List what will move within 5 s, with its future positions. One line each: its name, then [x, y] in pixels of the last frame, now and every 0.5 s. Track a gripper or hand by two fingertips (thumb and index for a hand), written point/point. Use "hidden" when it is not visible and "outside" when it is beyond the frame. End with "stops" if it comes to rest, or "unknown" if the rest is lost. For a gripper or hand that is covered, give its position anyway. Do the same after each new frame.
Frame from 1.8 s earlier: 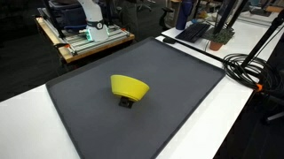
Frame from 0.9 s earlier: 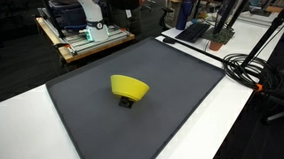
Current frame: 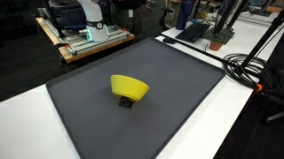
human hand on the left: outside outside [132, 4]/[128, 7] outside outside outside outside [126, 1]/[124, 4] [125, 2]/[123, 4] [126, 1]/[124, 3] [128, 1]/[126, 4]
gripper: outside outside [136, 3]/[146, 10] [131, 27]/[137, 29] [134, 31]/[137, 31] [145, 46]/[141, 41] [140, 54]/[134, 46] [144, 59]/[133, 51] [146, 68]/[133, 58] [148, 69]/[134, 59] [149, 77]/[135, 67]

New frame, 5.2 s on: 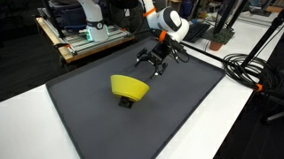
yellow bowl: [129, 87] [129, 87] [129, 87] [129, 87] [129, 87] [128, 87] [127, 85] [132, 77] [134, 73] [132, 72] [132, 72]
human hand on the left: outside [122, 1]/[120, 2] [126, 2]/[124, 5] [126, 3]/[124, 7] [127, 4]/[124, 7] [127, 4]/[125, 8] [127, 4]/[125, 8] outside outside outside outside
gripper: [150, 78]/[136, 67] [151, 83]/[137, 73] [150, 85]/[136, 74] [151, 92]/[137, 81] [149, 95]/[137, 84] [144, 94]/[139, 89] [141, 93]/[141, 92] [146, 86]/[146, 85] [149, 81]/[148, 80] stops

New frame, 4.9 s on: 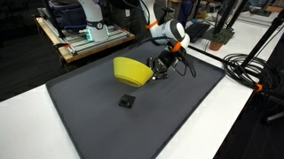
yellow bowl: [132, 72] [132, 72] [132, 72] [127, 78] [126, 84] [128, 87] [129, 87] [129, 87] [126, 88] stops
human hand on the left: outside outside [122, 1]/[121, 4] [121, 4]/[119, 8] [122, 6]/[120, 11] [122, 6]/[120, 10] [121, 4]/[120, 8] [120, 3]/[118, 7] [120, 2]/[118, 6] outside outside
gripper: [147, 81]/[146, 81] [147, 81]/[146, 81] [147, 82]/[146, 81] [142, 88]/[141, 87] [141, 94]/[140, 93] [143, 96]/[142, 95] [143, 96]/[143, 95] [144, 96]/[143, 95] [146, 98]/[140, 91] [152, 98]/[140, 85] [158, 83]/[146, 70]

